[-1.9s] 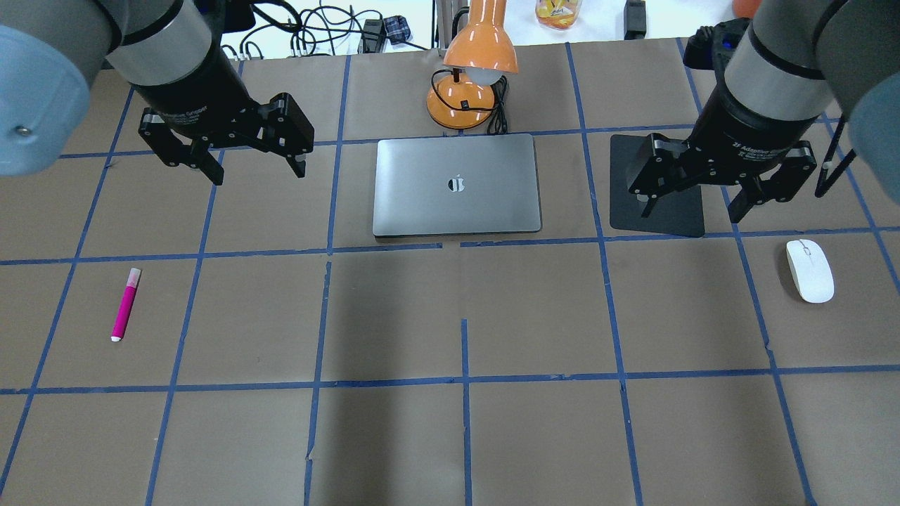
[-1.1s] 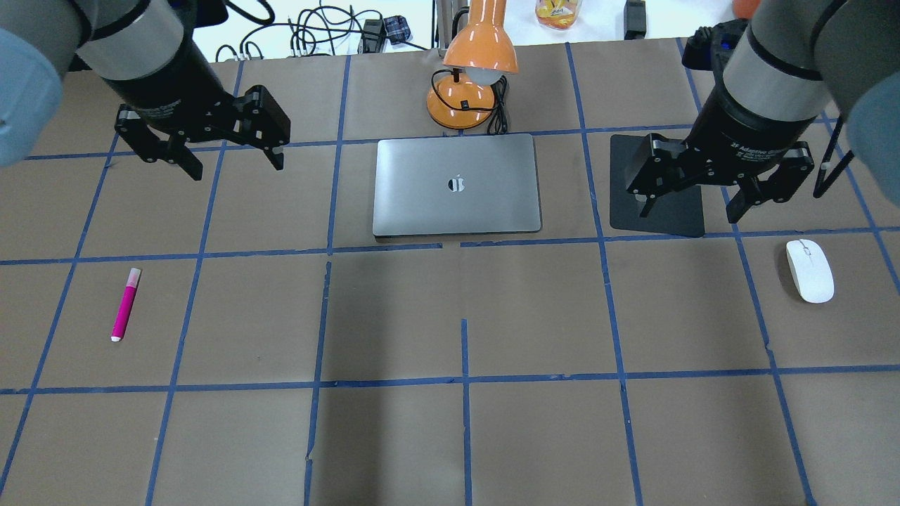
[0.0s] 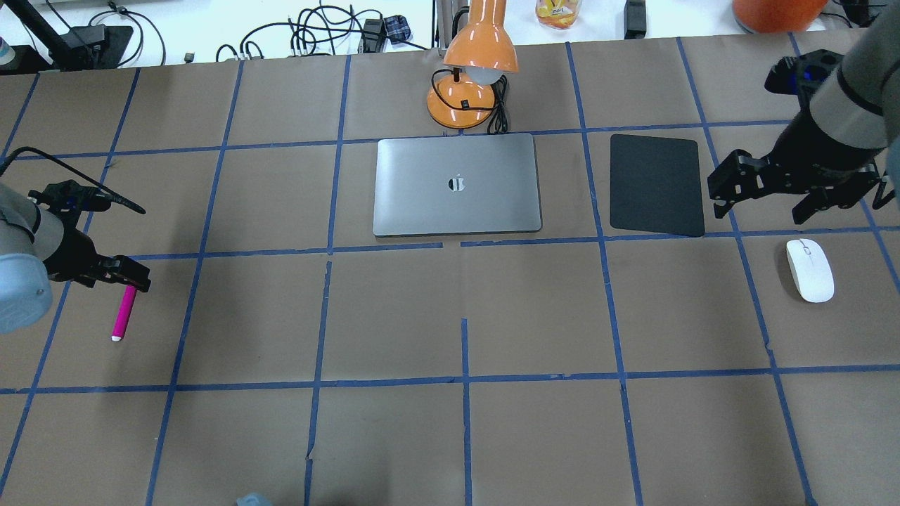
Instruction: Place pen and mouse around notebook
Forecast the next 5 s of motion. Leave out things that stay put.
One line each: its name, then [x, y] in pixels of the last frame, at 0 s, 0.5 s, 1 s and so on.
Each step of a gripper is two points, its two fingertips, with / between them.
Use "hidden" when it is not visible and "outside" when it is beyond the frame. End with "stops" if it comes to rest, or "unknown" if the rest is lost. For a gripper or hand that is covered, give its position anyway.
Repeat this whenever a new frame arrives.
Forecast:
pink marker pen: [125, 305] [125, 305] [131, 305] [148, 302] [199, 289] [286, 280] [360, 283] [425, 289] [452, 286] [456, 290] [456, 294]
robot's left gripper: [94, 281]/[145, 285] [104, 301]/[150, 301] [122, 303]/[143, 302] [141, 302]/[150, 301] [195, 291]/[204, 287] [285, 281]/[293, 275] [360, 287]/[366, 279] [429, 293]/[431, 284] [452, 289]/[454, 280] [453, 293]/[456, 278] [438, 272]/[455, 228]
robot's right gripper: [720, 214]/[793, 219] [785, 250]/[851, 253] [800, 256]/[861, 255] [795, 262]/[853, 260] [803, 249]/[857, 245] [796, 253]/[846, 249] [788, 257]/[837, 254] [787, 261]/[837, 260] [783, 269]/[833, 269] [788, 267]/[828, 268] [794, 263]/[827, 263]

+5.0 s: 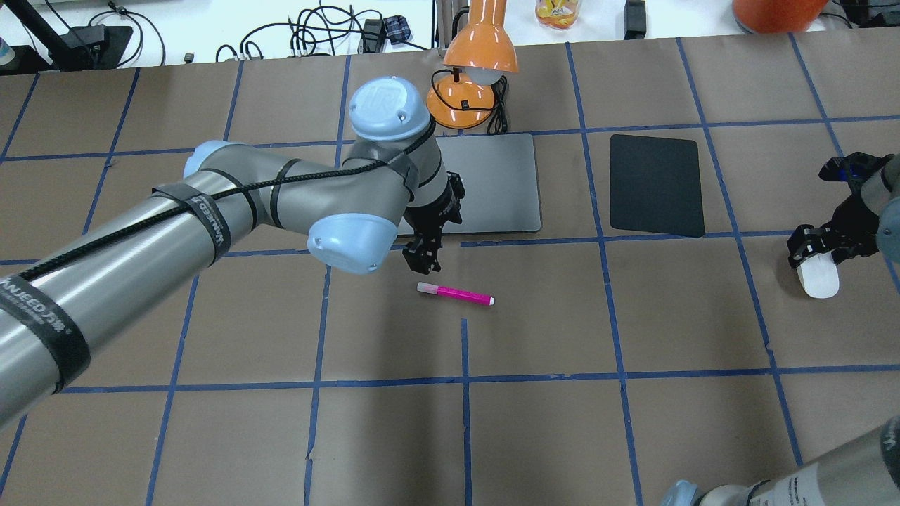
white computer mouse: [816, 266] [787, 225] [745, 189] [691, 171] [668, 175] [662, 177] stops
robot's left gripper: [437, 271]/[455, 227] [366, 229]/[418, 194] [272, 194]/[342, 194] [256, 181]/[327, 187] [255, 176]/[326, 182] [254, 175]/[326, 181] [254, 175]/[325, 180] [254, 172]/[325, 178] [253, 168]/[325, 173] [251, 166]/[323, 171] [238, 164]/[310, 165]
robot's right gripper: [794, 263]/[827, 263] [784, 227]/[818, 225] [723, 183]/[757, 183] [666, 165]/[697, 167] [649, 169]/[680, 173] [643, 173]/[674, 177] [639, 161]/[684, 166] [643, 145]/[700, 150] [662, 169]/[737, 177] [662, 204]/[743, 213] [661, 228]/[742, 238]

